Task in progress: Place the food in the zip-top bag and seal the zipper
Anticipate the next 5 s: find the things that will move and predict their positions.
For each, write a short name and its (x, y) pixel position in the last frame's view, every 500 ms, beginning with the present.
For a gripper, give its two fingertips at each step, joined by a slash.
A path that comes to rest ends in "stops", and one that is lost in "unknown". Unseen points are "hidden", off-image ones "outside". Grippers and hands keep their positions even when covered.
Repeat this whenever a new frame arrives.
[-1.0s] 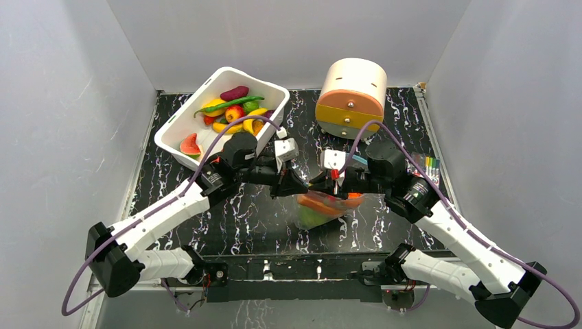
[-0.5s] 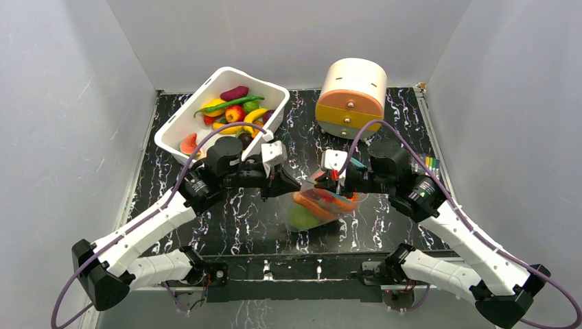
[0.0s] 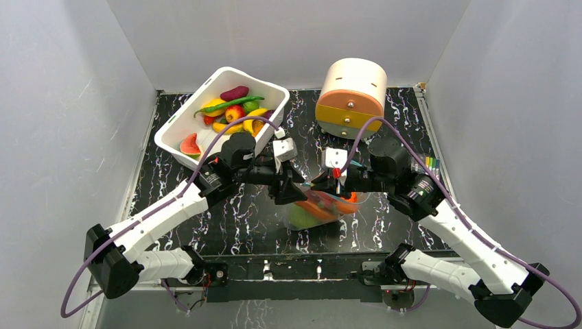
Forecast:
clear zip-top bag of toy food: (322, 205) (318, 204) (312, 204) (313, 205) (313, 206) (313, 205) (310, 201) (307, 197) (305, 193) (306, 192) (332, 223)
robot's left gripper: (305, 182)/(308, 197) (309, 187)/(309, 187) (299, 184)/(299, 184) (301, 181)/(303, 191) (308, 184)/(308, 191) (305, 184)/(305, 184) (289, 173)/(289, 173) (279, 165)/(279, 165) (272, 160)/(272, 160) (270, 159)/(270, 159) (245, 144)/(262, 158)
robot's right gripper: (310, 185)/(310, 185) (309, 183)/(309, 183) (313, 183)/(313, 182) (316, 188)/(316, 188) (314, 189)/(314, 189) (314, 186)/(314, 186) (318, 183)/(318, 182) (326, 183)/(326, 183) (344, 184)/(344, 184) (356, 181)/(356, 181) (341, 207)/(341, 207)

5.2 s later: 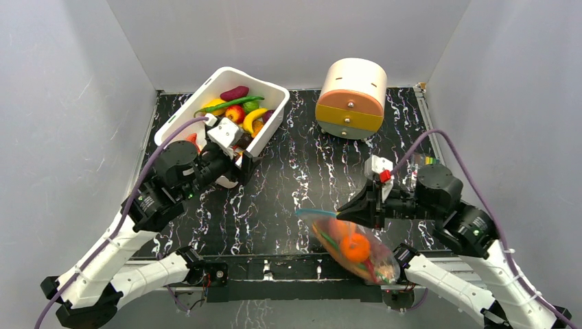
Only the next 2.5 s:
clear zip-top bag of toy food: (350, 245) (311, 233) (314, 224) (318, 215) (326, 195) (323, 188)
robot's right gripper: (335, 213)/(335, 213) (326, 191)/(326, 191) (331, 177)/(331, 177) (334, 163)/(334, 163) (333, 141)/(333, 141) (326, 138)/(340, 122)

